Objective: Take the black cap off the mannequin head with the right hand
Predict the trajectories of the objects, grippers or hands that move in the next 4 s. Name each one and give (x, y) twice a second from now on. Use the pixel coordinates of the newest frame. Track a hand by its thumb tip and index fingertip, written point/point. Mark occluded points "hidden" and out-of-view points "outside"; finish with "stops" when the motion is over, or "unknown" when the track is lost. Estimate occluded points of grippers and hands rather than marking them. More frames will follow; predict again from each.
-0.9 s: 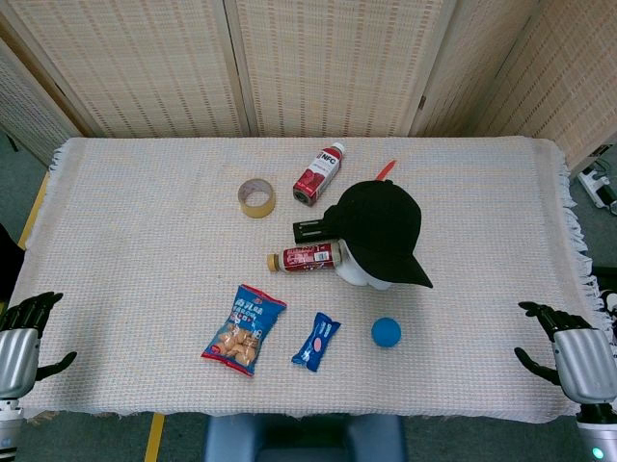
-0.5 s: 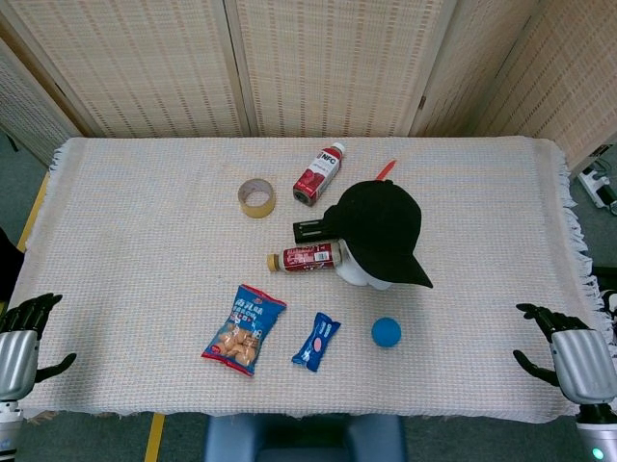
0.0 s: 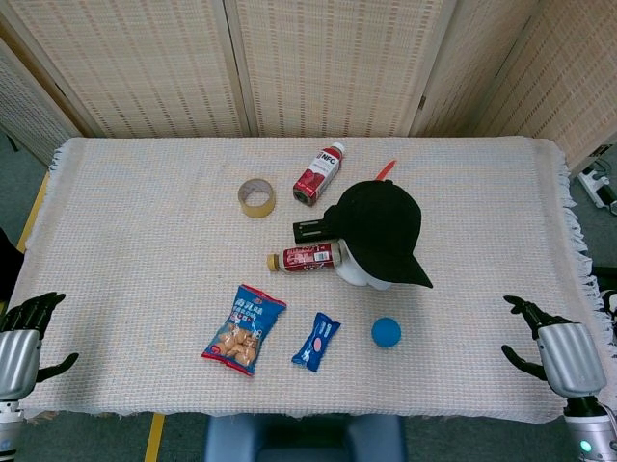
black baseball cap: (380, 229) (380, 229) (380, 229) (379, 224) (387, 198) (420, 177) (452, 217) (454, 250) (446, 259)
left hand: (77, 355)/(65, 295) (79, 354)/(68, 296) (80, 354)/(70, 296) (82, 354)/(72, 296) (84, 355)/(76, 297) stops
right hand: (502, 346)/(504, 297) (440, 309)/(440, 257) (408, 284)/(409, 249) (408, 270)/(410, 252) (416, 238)/(419, 218) (432, 207)/(434, 185) (470, 246)/(468, 224) (470, 279)/(467, 257) (465, 297)/(459, 243)

